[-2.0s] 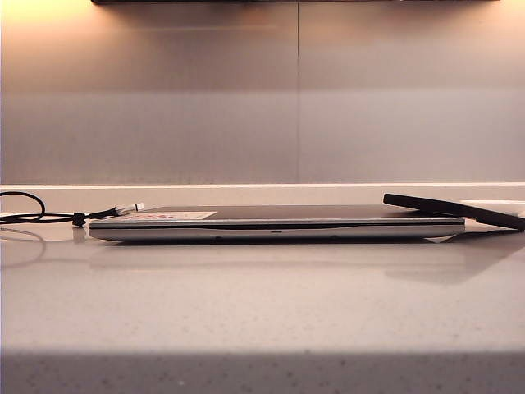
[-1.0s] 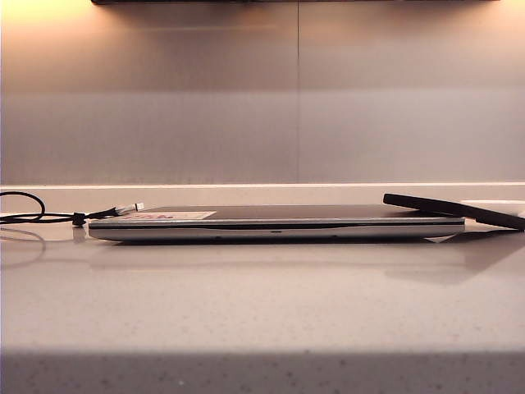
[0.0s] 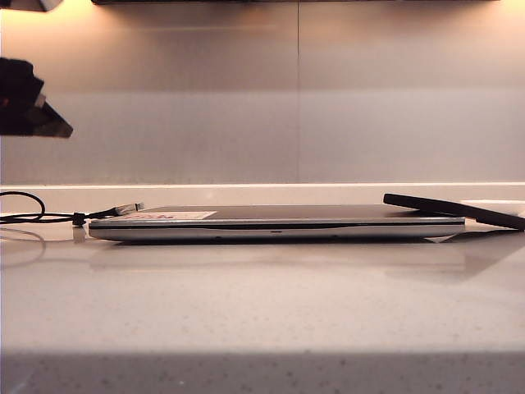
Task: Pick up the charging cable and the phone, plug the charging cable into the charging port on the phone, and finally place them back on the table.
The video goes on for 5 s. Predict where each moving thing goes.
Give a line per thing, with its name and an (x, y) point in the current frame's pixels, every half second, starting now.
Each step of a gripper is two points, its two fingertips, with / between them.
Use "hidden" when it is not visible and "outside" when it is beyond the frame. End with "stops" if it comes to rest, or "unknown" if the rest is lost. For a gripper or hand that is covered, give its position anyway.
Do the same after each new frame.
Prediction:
black charging cable: (59, 215) (59, 215) (59, 215) (59, 215) (59, 215) (59, 215) (58, 215) (58, 215) (58, 215) (58, 205) (59, 179)
robot's left gripper: (67, 126)/(70, 127) (53, 148)/(79, 159) (58, 156)/(81, 169) (91, 195)/(110, 212) (97, 197)/(114, 216) (98, 198)/(113, 215) (94, 203)/(108, 220) (78, 207)/(93, 226) (87, 216)/(102, 235) (92, 227)/(97, 232) (100, 208)/(103, 210)

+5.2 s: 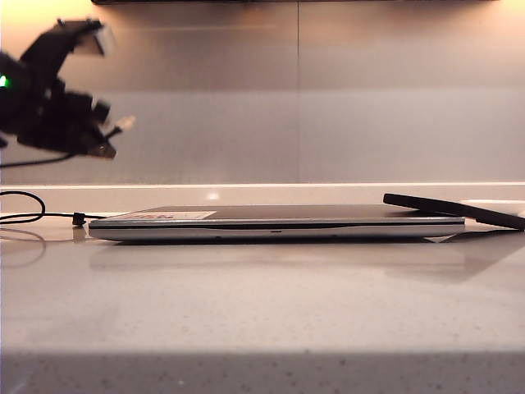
black charging cable: (59, 168) (73, 153) (87, 147) stops
black phone: (455, 210) (455, 210) (455, 210) (455, 210) (455, 210) (453, 210) (447, 208) (434, 200) (450, 179) (496, 127) (511, 125)
robot's left gripper: (112, 157)/(115, 158) (157, 123)/(161, 122) (192, 131)/(196, 129) (197, 130)/(201, 128) (197, 129)/(201, 127) stops
robot's right gripper: outside outside (517, 42)/(518, 43) (491, 116)/outside (468, 163)/outside (454, 188)/(506, 241) (437, 190)/(482, 243) (455, 213)/(469, 230) (457, 185)/(462, 190) (511, 87)/(518, 91) outside

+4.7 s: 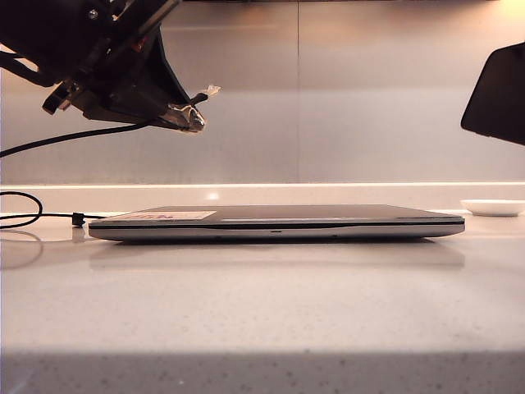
black charging cable: (89, 145) (89, 145) (89, 145) (89, 145) (89, 145) (94, 146) (103, 150) (105, 154) stops
black phone: (509, 95) (513, 148) (510, 190) (509, 197) (509, 198) (486, 154) (393, 84) (307, 91) (303, 99) (298, 91) (298, 90)
robot's left gripper: (198, 126)/(202, 124) (198, 126)/(202, 124) (198, 126)/(202, 124) (198, 126)/(202, 124) (198, 126)/(202, 124) (201, 126)/(205, 123) (251, 133)/(256, 128) (272, 138)/(277, 132) (285, 127)/(290, 120) stops
robot's right gripper: outside outside outside outside (520, 198)/outside outside (379, 73)/(383, 76) (305, 79)/(308, 84) (303, 97)/(305, 103) (299, 87)/(300, 93) (300, 89)/(301, 94)

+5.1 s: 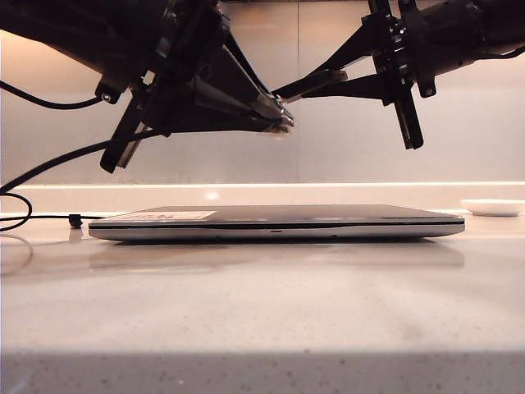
black charging cable: (107, 155) (107, 155) (107, 155) (107, 155) (107, 158) (108, 161) (108, 161) (108, 164) (110, 166) (120, 181) (147, 199)
black phone: (298, 90) (299, 94) (301, 97) (298, 97) (294, 106) (294, 110) (294, 106) (294, 108) (297, 108) (301, 107) (338, 112)
robot's left gripper: (285, 127)/(290, 120) (285, 127)/(290, 120) (285, 127)/(290, 120) (286, 127)/(290, 121) (287, 130)/(292, 124) (287, 135)/(292, 129) (287, 137)/(292, 131) (287, 143)/(292, 137) (288, 142)/(293, 135) (279, 132)/(298, 107) (260, 79)/(291, 27)
robot's right gripper: (299, 88)/(301, 93) (299, 91)/(301, 97) (301, 93)/(303, 98) (299, 91)/(300, 96) (293, 99)/(296, 105) (295, 106)/(297, 112) (293, 101)/(295, 107) (293, 101)/(295, 107) (293, 105)/(296, 112) (290, 104)/(292, 110) (329, 114)/(331, 119)

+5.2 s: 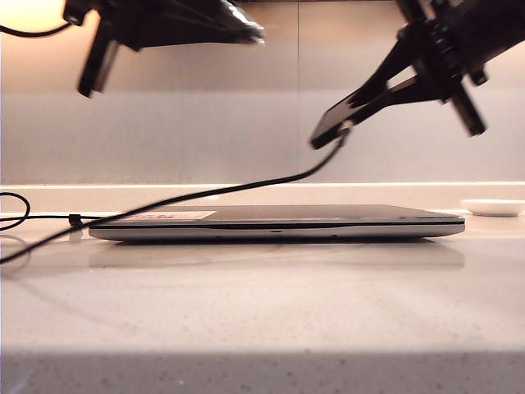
black charging cable: (156, 204) (211, 234) (242, 248) stops
black phone: (349, 114) (442, 137) (482, 182) (483, 198) (481, 225) stops
robot's left gripper: (253, 36)/(254, 34) (171, 64)/(174, 60) (163, 68)/(167, 64) (163, 68)/(167, 64) (163, 68)/(167, 64) (145, 9)/(148, 5) outside (69, 26)/(73, 21) (76, 64)/(80, 61) outside outside
robot's right gripper: (351, 105)/(354, 110) (470, 121)/(475, 124) (481, 179)/(486, 183) (479, 191)/(484, 194) (491, 198)/outside outside outside outside outside stops

